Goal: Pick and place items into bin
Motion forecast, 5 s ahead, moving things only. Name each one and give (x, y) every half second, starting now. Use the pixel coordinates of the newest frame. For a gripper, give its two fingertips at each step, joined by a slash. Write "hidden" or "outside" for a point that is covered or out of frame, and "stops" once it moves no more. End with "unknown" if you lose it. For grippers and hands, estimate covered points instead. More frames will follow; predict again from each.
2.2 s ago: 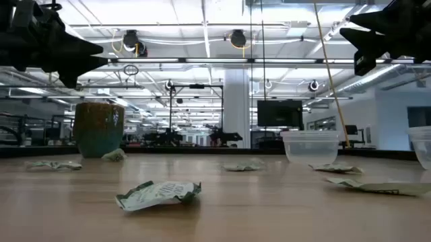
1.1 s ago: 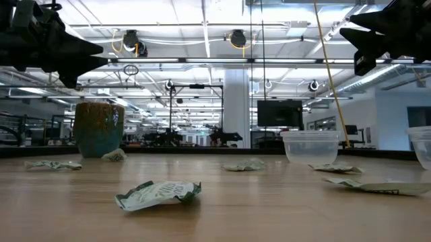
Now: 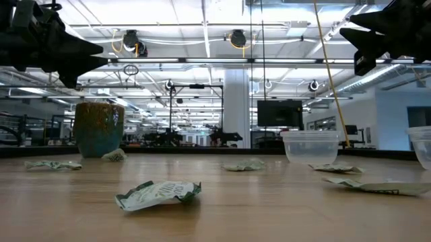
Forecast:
crumpled green and white wrapper: (336, 168) (336, 168) (336, 168) (336, 168) (336, 168) (336, 168) (336, 168) (336, 168) (336, 167) (324, 142) (306, 121)
robot's left gripper: (107, 63)/(103, 53) (107, 63)/(103, 53) (109, 62)/(105, 56) (109, 63)/(105, 54) (109, 65)/(108, 57) (107, 72)/(110, 64) (107, 74)/(110, 67) stops
robot's right gripper: (351, 37)/(342, 47) (351, 37)/(342, 47) (351, 37)/(342, 47) (352, 23)/(344, 33) (337, 41)/(334, 47) (307, 37)/(303, 45) (317, 131)/(314, 135) (324, 161)/(318, 162) (329, 182)/(325, 180) (312, 129)/(311, 129) (306, 120)/(306, 120)

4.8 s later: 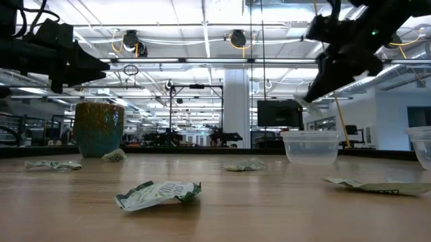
crumpled green and white wrapper: (307, 106) (305, 140) (308, 156) stops
robot's right gripper: (306, 104)/(306, 104) (307, 142)/(307, 142) (307, 158)/(307, 158) (301, 135)/(299, 134) (265, 63)/(262, 66) (236, 130)/(232, 130) (247, 168)/(245, 166) (249, 169)/(248, 168) (258, 119)/(258, 119) (252, 103)/(250, 105) (244, 167)/(238, 162)

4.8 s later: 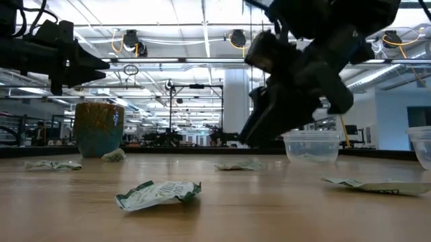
crumpled green and white wrapper: (238, 166) (238, 165) (265, 157) (331, 138) (398, 119) hidden hidden hidden hidden hidden hidden
robot's left gripper: (107, 75)/(110, 67) (107, 76)/(111, 68) (107, 76)/(111, 68) (107, 76)/(111, 68) (107, 76)/(111, 68) (107, 76)/(111, 68) (107, 76)/(111, 68) (108, 76)/(111, 67) (116, 73)/(116, 65) (130, 81)/(127, 81) (122, 125)/(116, 129)
robot's right gripper: (241, 150)/(236, 148) (247, 171)/(243, 167) (246, 171)/(245, 170) (246, 134)/(246, 134) (396, 111)/(396, 111) outside outside outside (336, 23)/(333, 29) (298, 52)/(296, 55) (281, 47)/(278, 48)

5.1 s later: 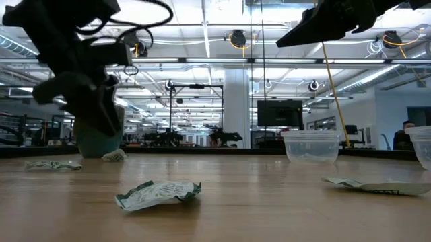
small crumpled wrapper: (114, 156) (149, 127) (183, 97) (221, 78) (274, 99) (299, 118) (304, 140) (313, 150) stops
robot's left gripper: (119, 132)/(112, 138) (116, 149)/(110, 159) (123, 144)/(123, 145) (221, 68)/(221, 68) (282, 96)/(282, 96) (304, 113)/(305, 114) (302, 116)/(303, 116) (295, 102)/(299, 106) (230, 26)/(232, 22) (159, 51)/(158, 45) (151, 88)/(150, 80)
robot's right gripper: (281, 46)/(278, 47) (280, 46)/(277, 46) (280, 46)/(277, 47) (300, 61)/(294, 63) (362, 60)/(349, 73) (394, 89)/(385, 104) (392, 91)/(383, 106) (392, 91)/(383, 106) (339, 71)/(328, 79) (321, 38)/(305, 49) (331, 106)/(305, 110)

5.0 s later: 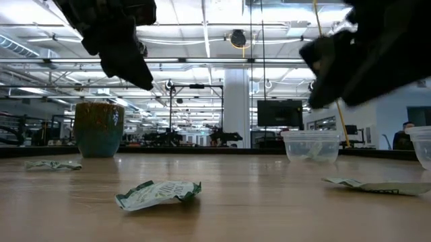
long flattened wrapper: (378, 187) (368, 184) (360, 182) hidden hidden hidden hidden hidden hidden hidden hidden
flat crinkled green wrapper: (53, 165) (53, 165) (53, 165) (53, 165) (53, 165) (53, 165) (53, 165) (53, 165) (53, 165) (62, 165) (77, 164)
robot's left gripper: (151, 88)/(150, 80) (162, 73)/(162, 63) (165, 71)/(164, 61) (165, 70)/(164, 60) (165, 70)/(164, 60) (166, 70)/(165, 60) (160, 77)/(159, 69) (103, 107)/(98, 102) (43, 133)/(32, 130) (34, 165)/(21, 168) (51, 161)/(46, 162)
robot's right gripper: (331, 106)/(305, 110) (335, 200)/(312, 190) (322, 200)/(321, 199) (381, 106)/(381, 106) outside outside outside outside (390, 60)/(380, 68) (387, 50)/(377, 59) (387, 50)/(377, 59)

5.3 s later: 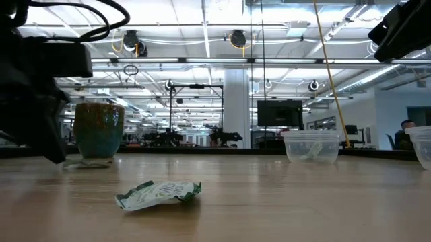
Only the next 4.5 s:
flat crinkled green wrapper: (87, 163) (97, 163) (98, 165) (102, 164) (108, 163) (163, 125) (269, 77) (315, 99) (315, 124) (315, 149)
robot's left gripper: (59, 160)/(59, 160) (122, 119)/(122, 119) (99, 146)/(94, 146) (101, 148)/(91, 151) (95, 171)/(86, 179) (147, 136)/(147, 136) (269, 58)/(269, 58) (311, 111)/(312, 111) (301, 123)/(304, 122) (302, 114)/(308, 112)
robot's right gripper: (387, 50)/(377, 59) (373, 53)/(364, 60) (377, 59)/(366, 69) (365, 29)/(353, 40) (365, 29)/(353, 40) (365, 29)/(353, 40) outside outside outside outside/(399, 17)

